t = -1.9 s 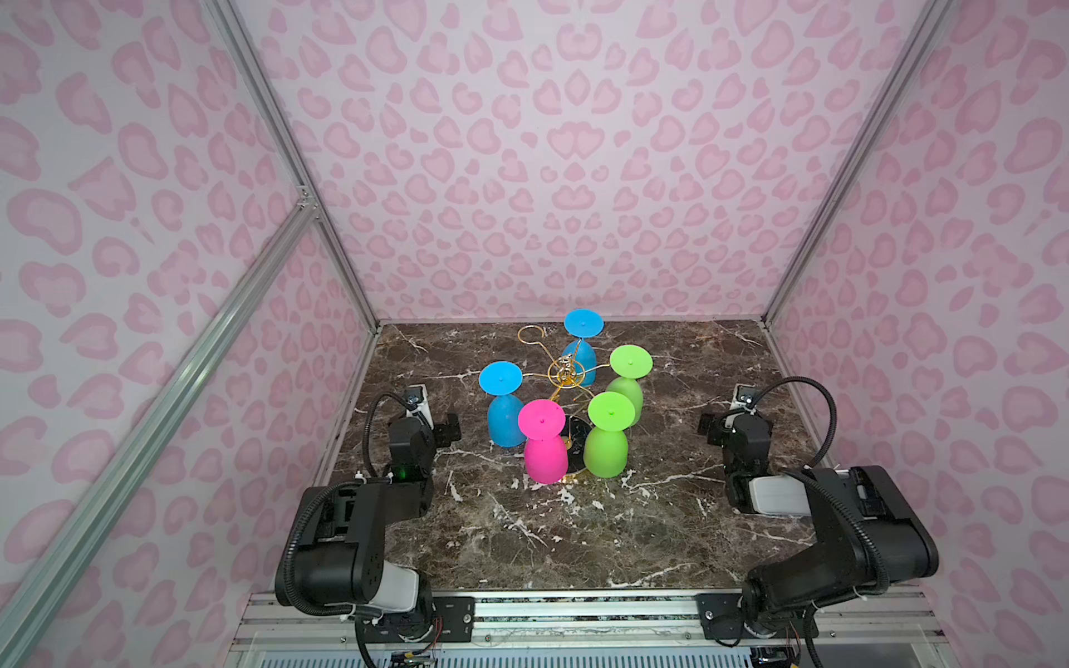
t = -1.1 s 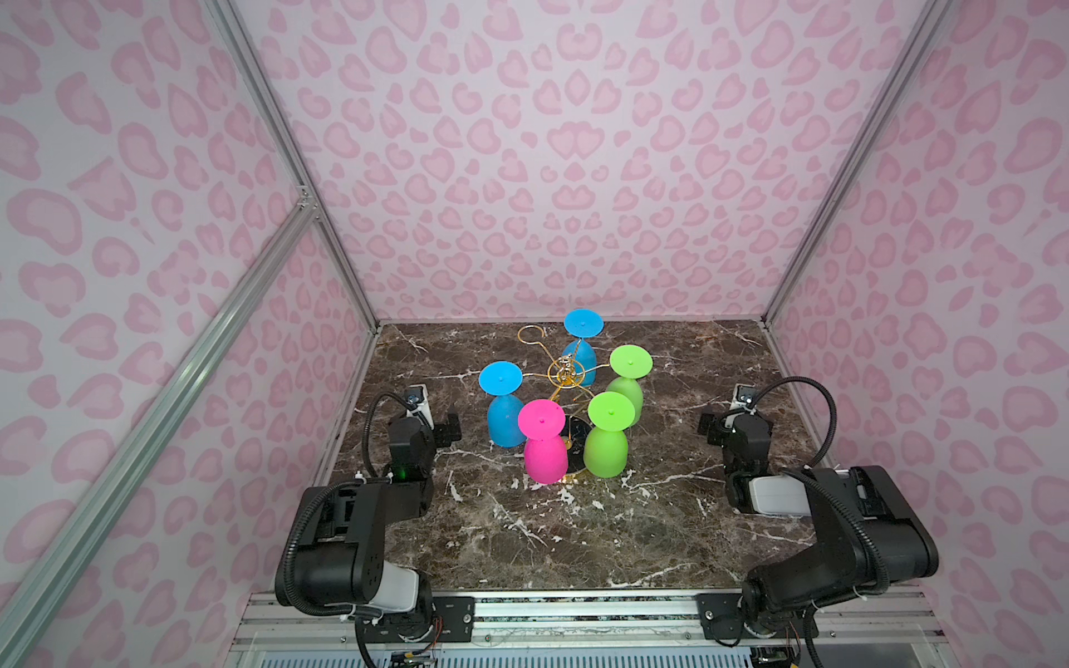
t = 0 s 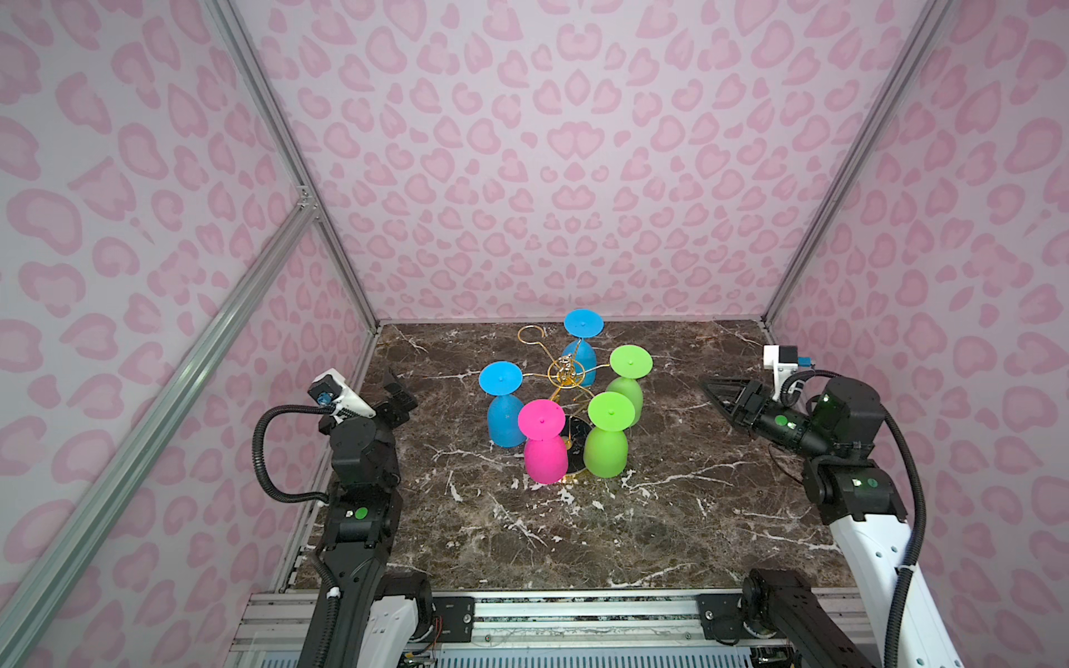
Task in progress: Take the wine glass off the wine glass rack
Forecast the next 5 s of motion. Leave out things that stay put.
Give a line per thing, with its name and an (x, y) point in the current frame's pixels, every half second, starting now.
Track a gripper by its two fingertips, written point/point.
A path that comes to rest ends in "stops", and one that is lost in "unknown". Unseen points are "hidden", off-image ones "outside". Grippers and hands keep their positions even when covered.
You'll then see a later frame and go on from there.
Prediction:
robot's right gripper: (700, 380)/(705, 390) (675, 365)/(676, 373) (652, 348)/(653, 354) (645, 351)/(646, 356) (647, 357)/(648, 363) (648, 361)/(649, 363) (650, 357)/(650, 358) (651, 354)/(651, 355) (640, 347)/(640, 348) (626, 359)/(626, 360) (653, 368)/(653, 369)

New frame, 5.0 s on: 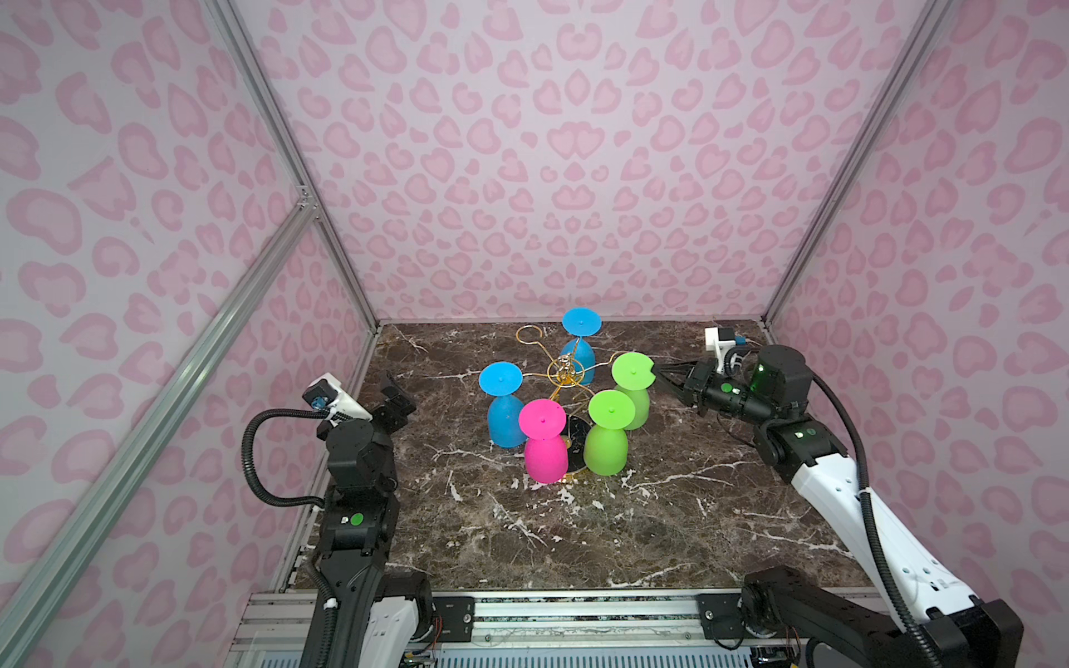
green wine glass: (631, 394) (691, 366) (680, 295) (632, 271) (603, 269) (586, 269) (578, 254) (575, 233) stops
robot's left gripper: (341, 399)/(386, 372) (337, 369)/(382, 346) (454, 288)/(479, 290) (556, 278)/(569, 283) (577, 280)/(587, 286) (580, 280)/(586, 284) (585, 271)/(585, 271) (577, 239)/(577, 238) (576, 227)/(576, 226) stops
robot's right gripper: (653, 368)/(653, 369) (722, 348)/(722, 349) (709, 281)/(709, 282) (651, 261)/(651, 261) (615, 269)/(616, 268) (608, 265)/(608, 265) (605, 253)/(605, 253) (631, 298)/(654, 281) (608, 296)/(650, 265) (578, 270)/(619, 236) (561, 256)/(601, 222)

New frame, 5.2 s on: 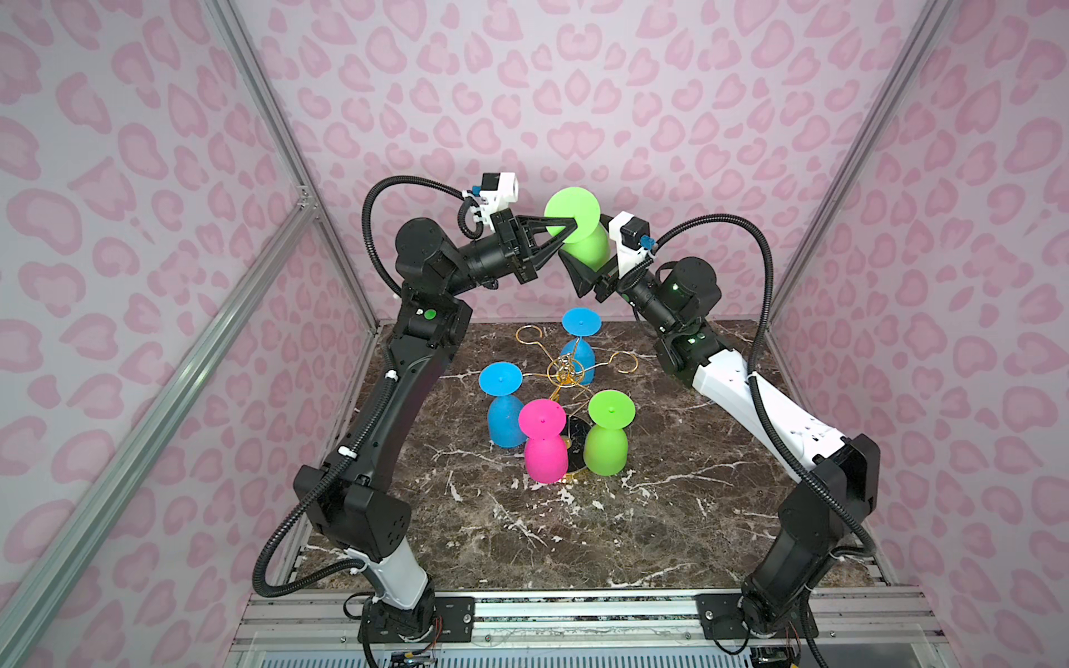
green wine glass: (581, 234) (591, 232) (608, 227) (627, 237) (644, 269) (628, 294) (612, 303) (605, 306) (605, 300) (610, 287) (598, 275)
robot's left gripper: (575, 225)/(575, 224) (575, 227)/(575, 226) (575, 227)/(572, 215) (552, 239)/(553, 229) (538, 239)/(560, 257) (561, 249)/(576, 272) (571, 259)/(583, 282) (575, 264)/(582, 278) (577, 267)/(578, 270) (559, 251)/(561, 253) (526, 240)/(527, 241)
robot's right gripper: (560, 250)/(599, 218) (560, 251)/(592, 224) (566, 254)/(596, 229) (611, 244)/(643, 227) (627, 287)/(658, 272) (613, 311)/(642, 293) (598, 322)/(625, 302) (592, 326)/(618, 306) (589, 325)/(616, 306) (608, 316)/(646, 286) (682, 290)/(713, 271)

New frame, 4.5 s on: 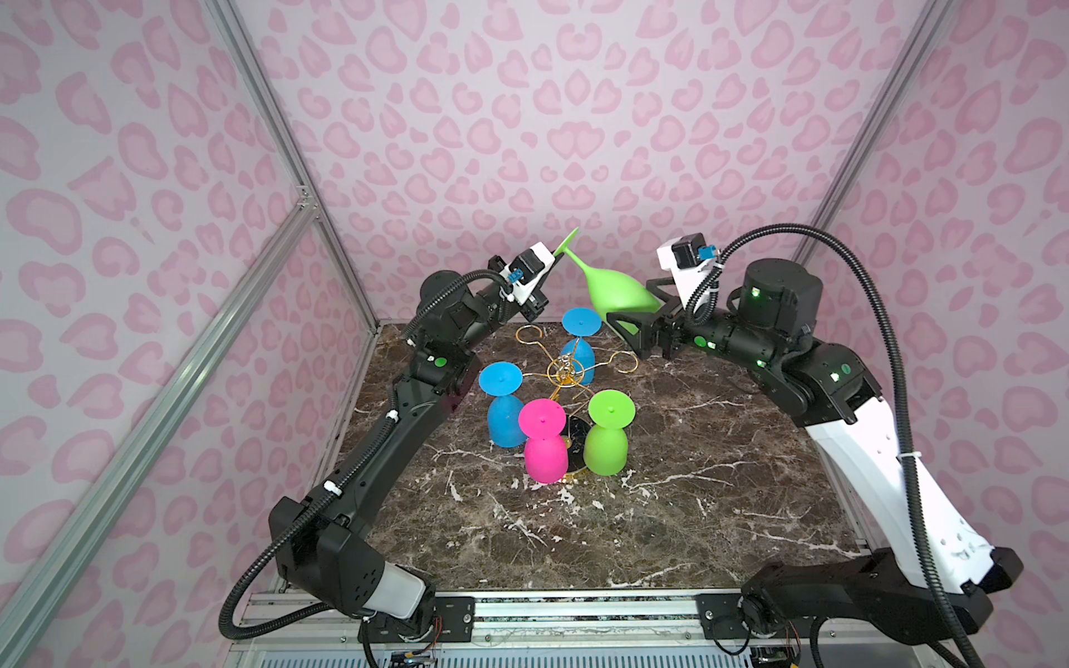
green wine glass: (610, 287) (598, 275) (586, 264) (581, 259) (581, 253) (607, 231) (657, 226) (652, 287) (649, 328) (647, 343) (646, 353)
robot's left gripper: (560, 251)/(561, 253) (526, 240)/(527, 241) (527, 241)/(528, 242) (527, 242)/(529, 243) (525, 241)/(526, 242) (494, 230)/(537, 249) (433, 247)/(486, 258) (395, 294)/(452, 298) (392, 316)/(449, 318) stops
robot's right gripper: (608, 316)/(645, 286) (682, 290)/(713, 271) (647, 273)/(668, 264) (615, 260)/(629, 255) (607, 255)/(608, 254) (641, 230)/(642, 230) (679, 225)/(681, 225) (671, 286)/(672, 286) (667, 327)/(669, 327) (662, 343)/(663, 342) (659, 353)/(660, 353)

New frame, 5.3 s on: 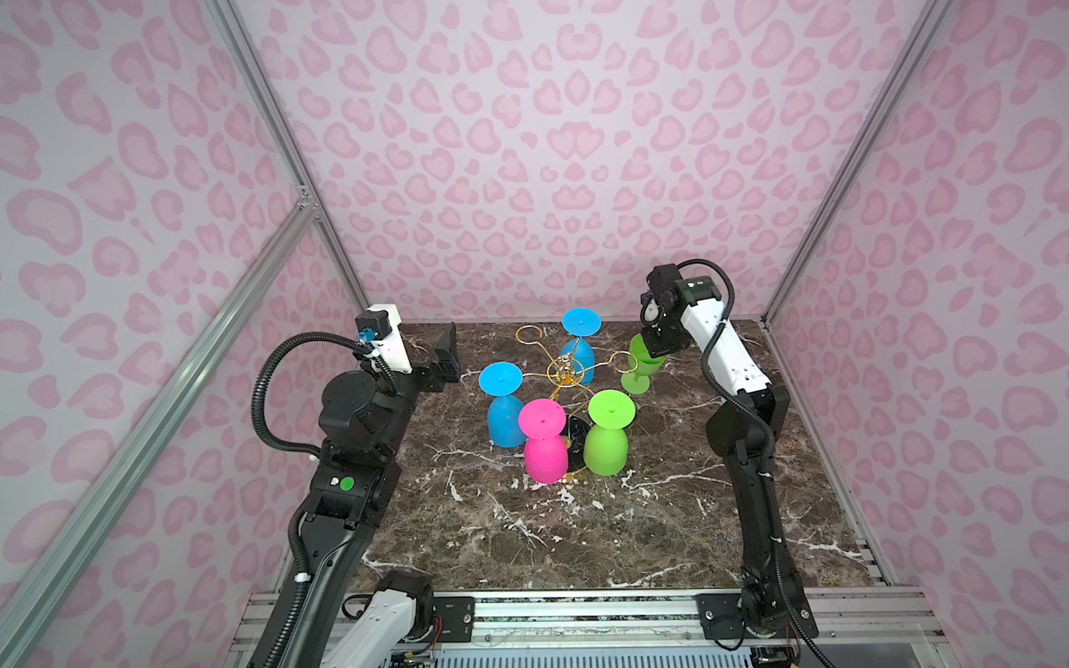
green wine glass: (608, 438) (608, 438) (608, 438) (608, 438) (608, 438) (608, 438) (608, 438) (608, 438) (611, 425) (609, 416) (602, 410)
robot's left gripper: (397, 323)/(452, 325) (396, 322)/(451, 324) (391, 323)/(447, 323) (390, 329)/(444, 328) (389, 338)/(443, 335) stops
robot's right gripper: (658, 354)/(660, 353) (650, 347)/(663, 344) (661, 311)/(675, 311) (678, 301)/(691, 303) (654, 370)/(664, 372) (637, 383)/(642, 387) (625, 397)/(630, 401) (622, 403)/(624, 405) (622, 397)/(623, 398) (621, 388)/(621, 389) (615, 380)/(615, 381)

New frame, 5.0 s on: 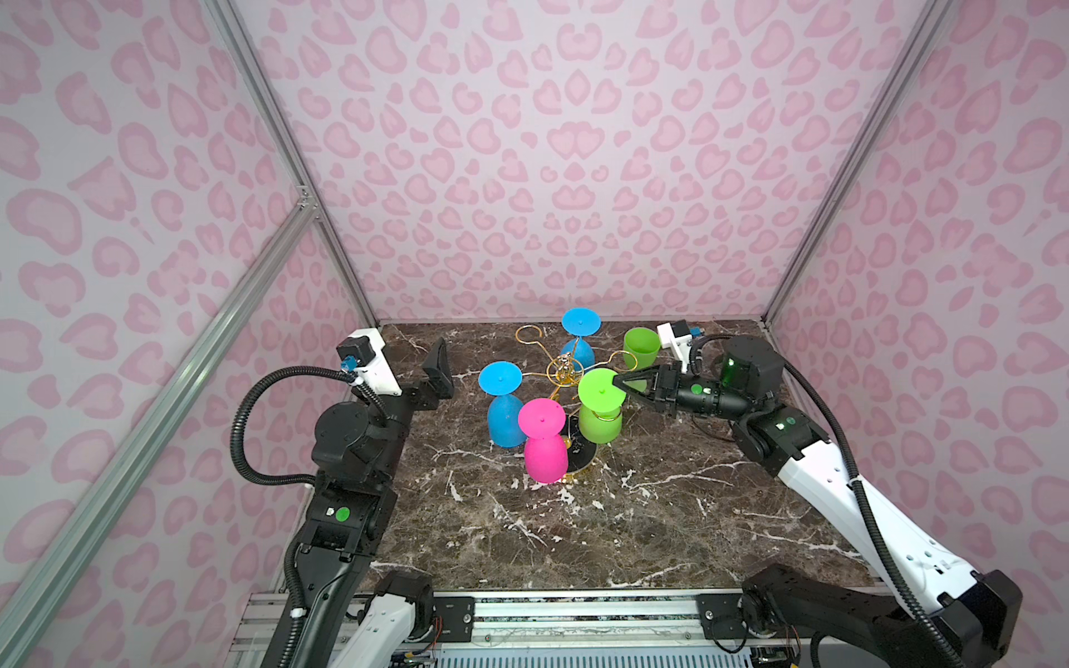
green wine glass: (601, 409) (590, 408) (590, 416) (601, 430) (628, 435) (656, 387) (676, 308) (655, 266) (610, 255) (581, 261) (570, 259)
robot's left gripper: (388, 343)/(441, 340) (387, 345)/(440, 341) (387, 346)/(440, 343) (392, 348)/(444, 344) (392, 348)/(444, 343) (390, 334)/(441, 328) (445, 287)/(482, 290) (517, 270)/(530, 275) (549, 271)/(556, 277) (559, 270)/(564, 276) (563, 272)/(566, 276)
robot's right gripper: (614, 380)/(614, 381) (599, 377)/(600, 377) (596, 389)/(596, 389) (610, 403)/(611, 404) (631, 412)/(632, 412) (691, 383)/(692, 384) (713, 297)/(714, 297) (663, 260)/(664, 260) (620, 251)/(620, 250) (594, 257)/(595, 256) (579, 259)/(579, 259)

